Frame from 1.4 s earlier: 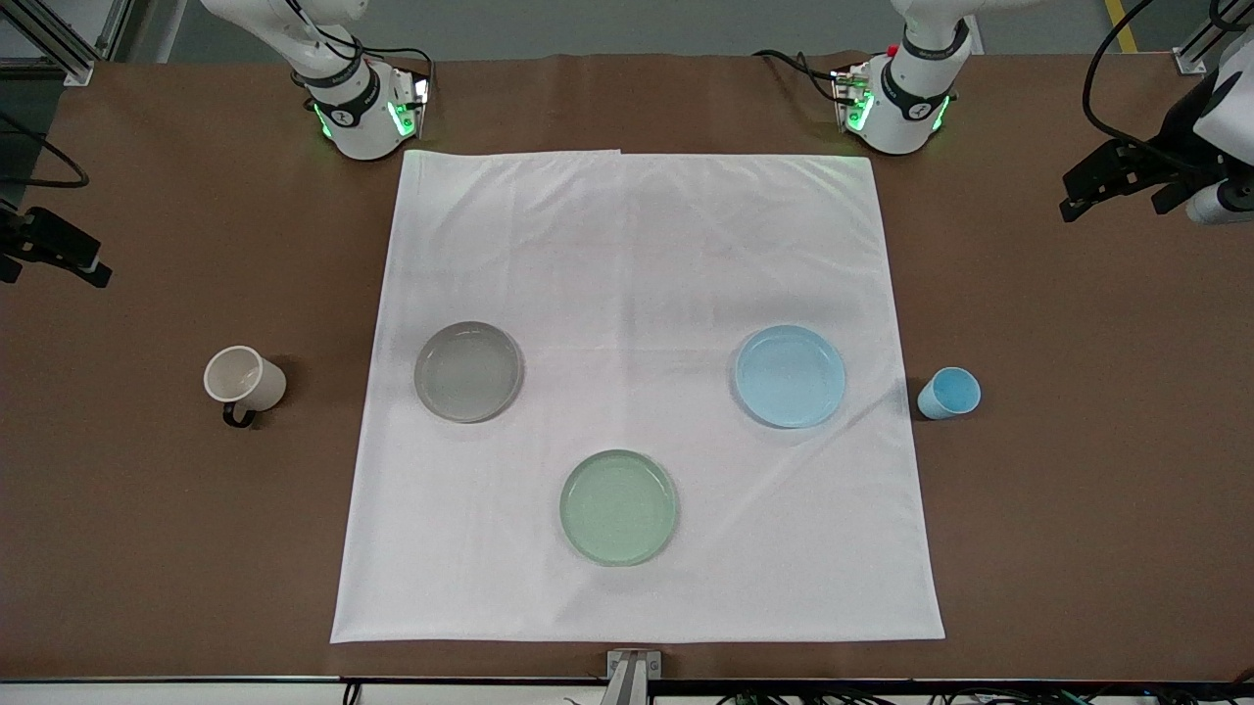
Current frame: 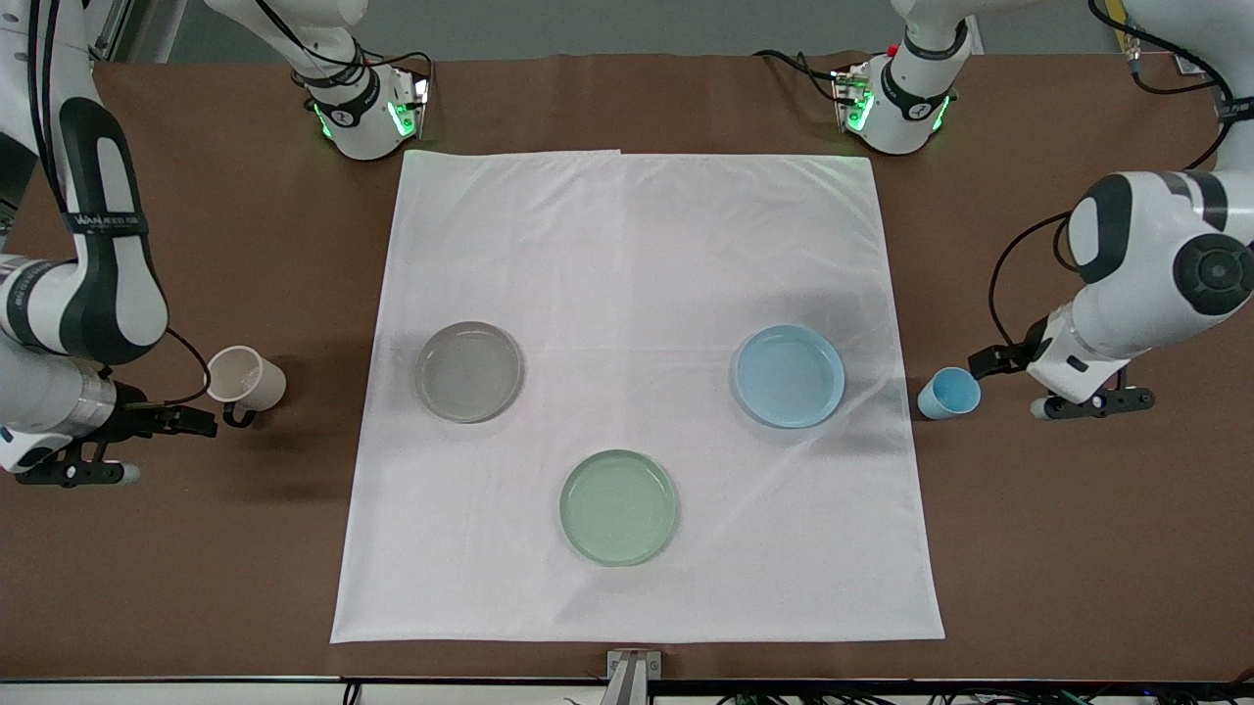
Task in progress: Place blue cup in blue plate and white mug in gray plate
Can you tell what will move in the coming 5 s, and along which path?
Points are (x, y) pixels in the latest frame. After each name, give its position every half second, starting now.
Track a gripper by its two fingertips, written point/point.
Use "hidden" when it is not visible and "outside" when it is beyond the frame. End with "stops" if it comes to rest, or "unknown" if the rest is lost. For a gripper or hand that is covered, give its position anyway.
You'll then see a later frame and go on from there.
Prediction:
blue cup: (948, 394) (948, 394) (946, 393) (926, 388) (843, 367) (792, 358) stops
white mug with black handle: (245, 382) (245, 382) (245, 382) (245, 382) (244, 381) (252, 371) (315, 352) (394, 352) (444, 355) (455, 358) (455, 358)
robot's left gripper: (978, 374)/(1038, 367) (951, 387)/(998, 382) (954, 389)/(970, 387) (949, 387)/(951, 387) (852, 363)/(853, 362) (808, 355)/(811, 354) (813, 377)/(850, 363) (911, 395)/(971, 373) (983, 386)/(1052, 368) (1041, 359)/(1118, 343) (1088, 334)/(1171, 319)
robot's right gripper: (151, 431)/(210, 430) (190, 433)/(244, 433) (211, 427)/(249, 425) (223, 423)/(246, 421) (230, 422)/(242, 421) (233, 415)/(244, 414) (330, 395)/(342, 393) (415, 387)/(427, 387) (436, 399)/(447, 399) (445, 402)/(456, 401) (434, 396)/(462, 397)

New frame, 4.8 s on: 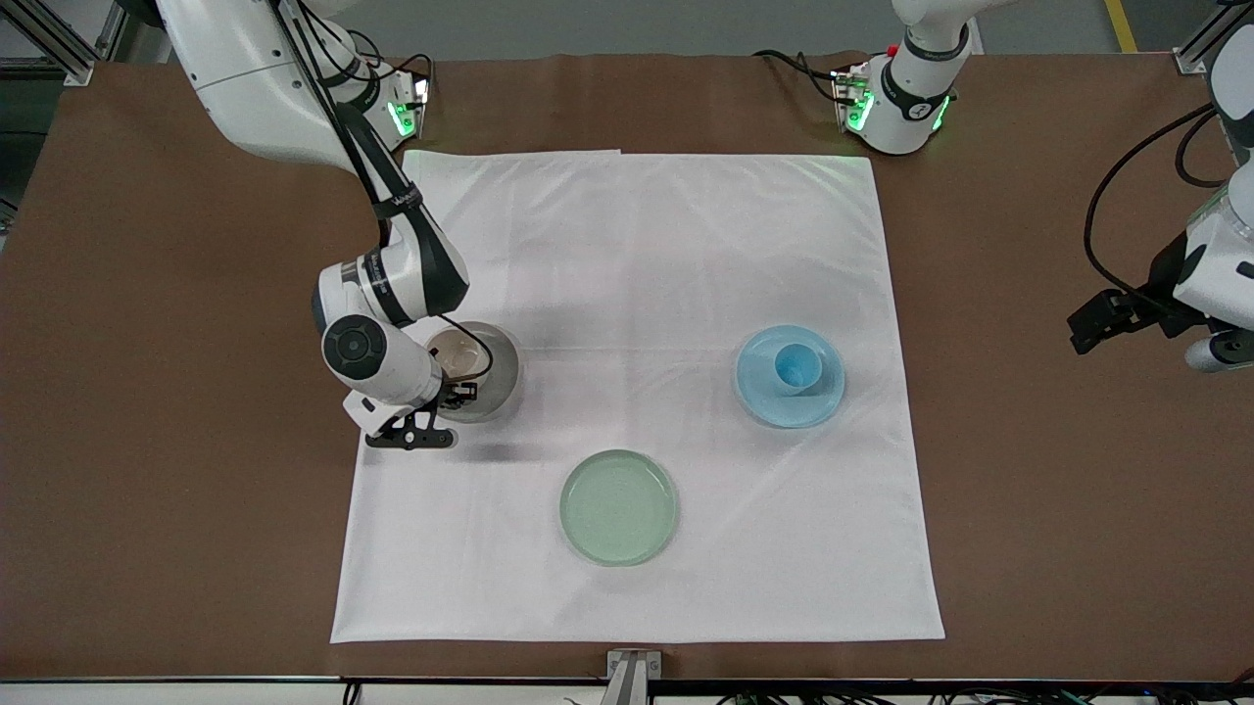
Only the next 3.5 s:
robot's left gripper: (1078, 347)/(1159, 332) (1087, 315)/(1171, 300) (1078, 250)/(1162, 243) (1053, 211)/(1134, 206) (1040, 203)/(1123, 200) (1045, 207)/(1128, 204) (1039, 214)/(1123, 212) (1039, 217)/(1122, 215)
robot's right gripper: (444, 402)/(457, 402) (372, 351)/(426, 356) (199, 277)/(262, 280) (98, 281)/(170, 281) (25, 273)/(108, 274) stops

